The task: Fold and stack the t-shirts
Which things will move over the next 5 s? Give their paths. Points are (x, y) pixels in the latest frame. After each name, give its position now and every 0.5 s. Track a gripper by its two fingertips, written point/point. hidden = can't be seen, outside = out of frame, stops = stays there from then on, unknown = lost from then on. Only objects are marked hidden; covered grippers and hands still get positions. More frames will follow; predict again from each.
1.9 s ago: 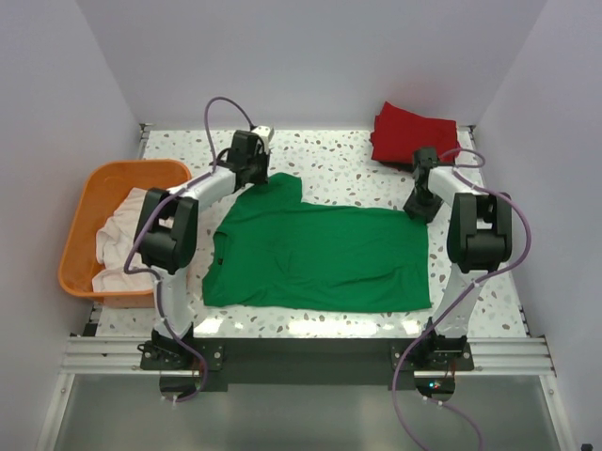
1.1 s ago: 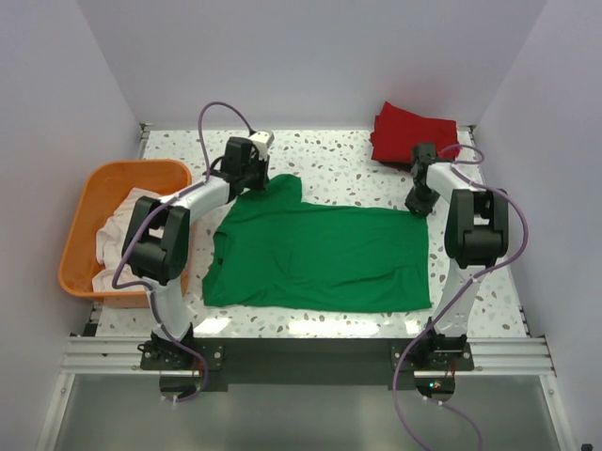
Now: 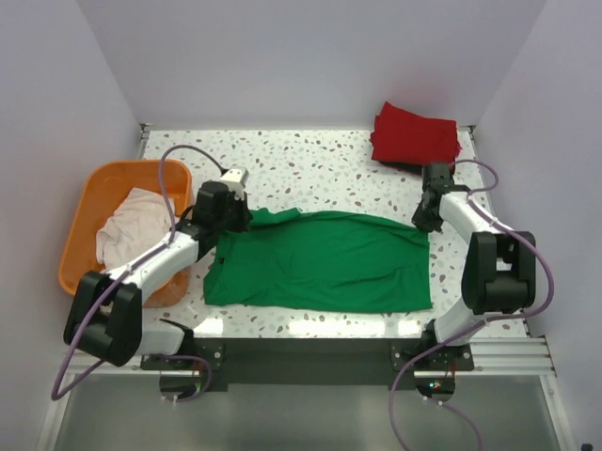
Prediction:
green t-shirt: (318, 261) (318, 268) (318, 270) (318, 272) (318, 272) (318, 272) (318, 272) (318, 272) (318, 289) (318, 287) (313, 257)
robot's left gripper: (251, 216)/(251, 216) (238, 240)/(238, 240) (231, 254)/(231, 254) (212, 276)/(242, 263) (260, 254)/(291, 252) (273, 274)/(303, 278) (262, 266)/(294, 270) (263, 250)/(293, 253) (254, 281)/(286, 284) (248, 277)/(279, 276) (258, 222)/(287, 218)
robot's right gripper: (422, 229)/(422, 229) (426, 236)/(426, 236) (427, 245)/(427, 245) (417, 257)/(447, 274) (397, 241)/(427, 254) (391, 247)/(421, 258) (392, 249)/(421, 260) (391, 250)/(421, 261) (393, 250)/(422, 261) (385, 247)/(414, 256) (372, 259)/(401, 266)

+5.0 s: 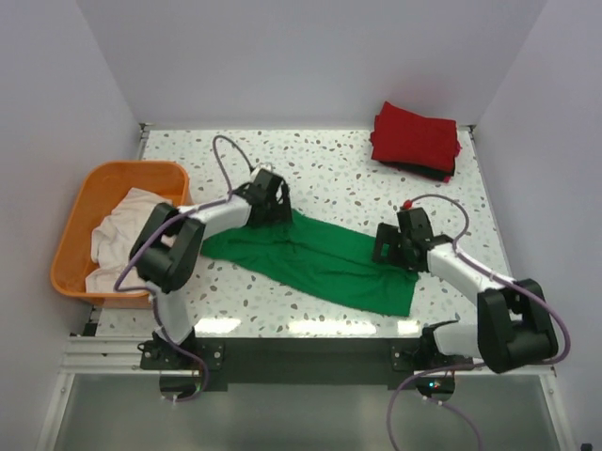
green t-shirt: (312, 259) (316, 227) (322, 231) (322, 231) (322, 231) (322, 231) (322, 231) (321, 239) (319, 222) (319, 208) (318, 202)
robot's left gripper: (258, 222)/(287, 218) (314, 161)/(336, 157) (334, 166)/(355, 164) (315, 139)/(342, 141) (274, 290)/(304, 295) (281, 313)/(298, 314) (292, 312)/(293, 312) (292, 321)/(292, 321) (297, 276)/(297, 276) (292, 219)/(292, 219) (288, 205)/(288, 205)
robot's right gripper: (372, 259)/(401, 266) (323, 298)/(351, 299) (315, 276)/(345, 277) (343, 287)/(375, 290) (351, 313)/(381, 316) (349, 315)/(365, 317) (356, 320)/(356, 320) (357, 327)/(357, 327) (341, 274)/(341, 274) (348, 218)/(348, 218) (350, 202)/(350, 202)

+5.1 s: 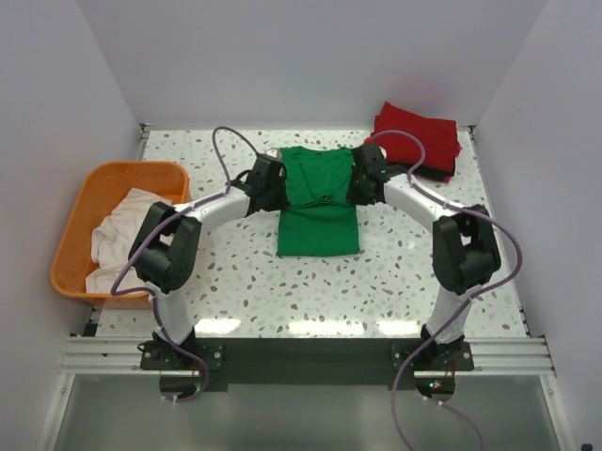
green t-shirt: (318, 201) (318, 201) (318, 201) (314, 181) (313, 178) (313, 178) (314, 190) (318, 223) (322, 231) (319, 222) (316, 217)
robot's left gripper: (287, 204)/(287, 204) (275, 199)/(303, 196) (256, 247)/(284, 243) (251, 254)/(279, 249) (260, 241)/(288, 236) (285, 225)/(297, 223) (293, 225)/(293, 225) (297, 279)/(297, 279) (295, 260)/(295, 260) (278, 219)/(278, 219) (273, 201)/(281, 198)
robot's right gripper: (350, 201)/(350, 201) (334, 195)/(362, 199) (322, 216)/(348, 219) (300, 180)/(326, 181) (323, 193)/(352, 193) (355, 207)/(374, 213) (354, 217)/(354, 217) (377, 265)/(377, 265) (380, 242)/(380, 242) (364, 195)/(364, 195) (350, 185)/(355, 186)

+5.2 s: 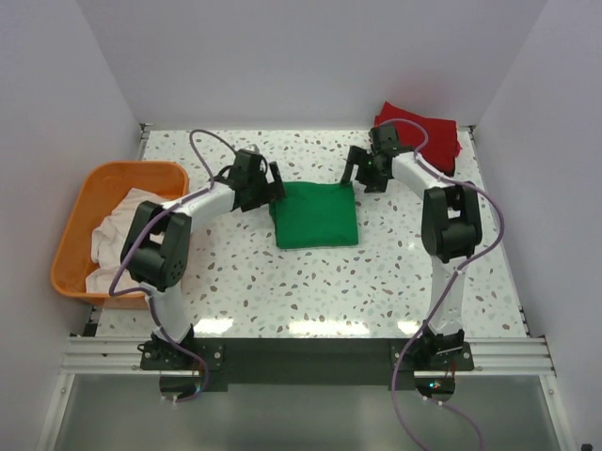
green t-shirt: (315, 215) (315, 215) (315, 215) (310, 214) (314, 207) (342, 182) (369, 152) (384, 133) (401, 117) (418, 123) (425, 134)
robot's left gripper: (261, 204)/(287, 195) (255, 217)/(281, 209) (242, 247)/(270, 240) (235, 257)/(264, 250) (233, 258)/(261, 250) (225, 258)/(255, 250) (224, 255)/(254, 248) (223, 252)/(254, 245) (223, 249)/(254, 241) (225, 249)/(255, 242) (226, 243)/(256, 236)
robot's right gripper: (342, 183)/(365, 190) (353, 188)/(381, 193) (339, 214)/(366, 210) (332, 216)/(351, 214) (333, 211)/(333, 210) (366, 165)/(367, 165) (394, 133)/(394, 133) (405, 106)/(405, 106) (421, 88)/(421, 88) (451, 124)/(455, 126) (443, 120)/(470, 134)

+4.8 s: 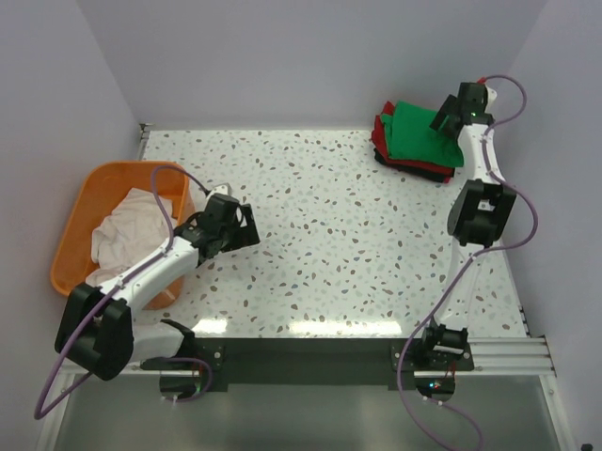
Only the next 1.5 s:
robot's left gripper: (226, 244)/(256, 237) (226, 237)/(256, 229) (220, 251)/(251, 244) (216, 252)/(247, 245)
robot's right gripper: (439, 128)/(465, 142) (434, 136)/(468, 148) (406, 240)/(436, 250) (409, 240)/(440, 252)

